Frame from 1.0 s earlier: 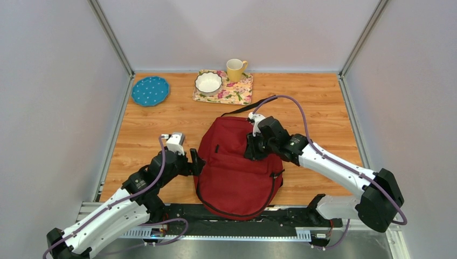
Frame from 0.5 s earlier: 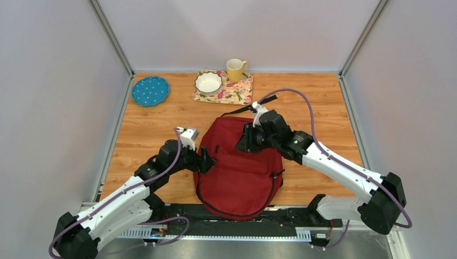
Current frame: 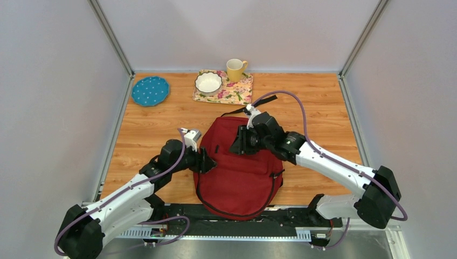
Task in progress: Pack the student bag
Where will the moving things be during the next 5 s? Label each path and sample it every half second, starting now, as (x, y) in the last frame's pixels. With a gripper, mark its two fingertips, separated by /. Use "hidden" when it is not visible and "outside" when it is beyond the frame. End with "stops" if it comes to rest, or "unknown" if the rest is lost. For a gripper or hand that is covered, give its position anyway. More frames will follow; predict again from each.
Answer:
robot's right gripper: (230, 149)/(234, 149) (225, 151)/(230, 151) (215, 148)/(221, 149) (217, 145)/(223, 147) (215, 148)/(218, 148) (220, 148)/(220, 148) (219, 148)/(219, 148) (229, 149)/(229, 149) (245, 150)/(245, 150) (263, 154)/(263, 154) (275, 157)/(275, 157)

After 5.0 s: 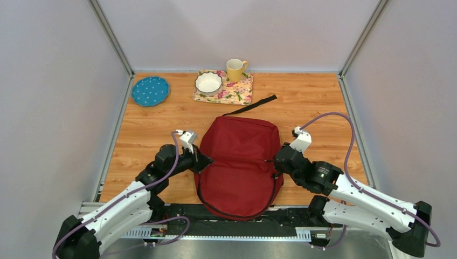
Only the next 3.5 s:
red backpack: (239, 168) (239, 168) (239, 167) (241, 160) (242, 157) (240, 153) stops
robot's left gripper: (212, 159)/(212, 159) (200, 153)/(211, 158) (197, 161)/(209, 165) (196, 166)/(208, 170) (201, 175)/(210, 175) (211, 160)/(220, 160) (194, 160)/(206, 160) (178, 147)/(194, 145)
robot's right gripper: (275, 157)/(276, 157) (270, 160)/(285, 164) (257, 153)/(269, 157) (255, 130)/(266, 133) (273, 153)/(286, 160) (256, 166)/(268, 173) (271, 144)/(288, 151) (285, 142)/(304, 148)

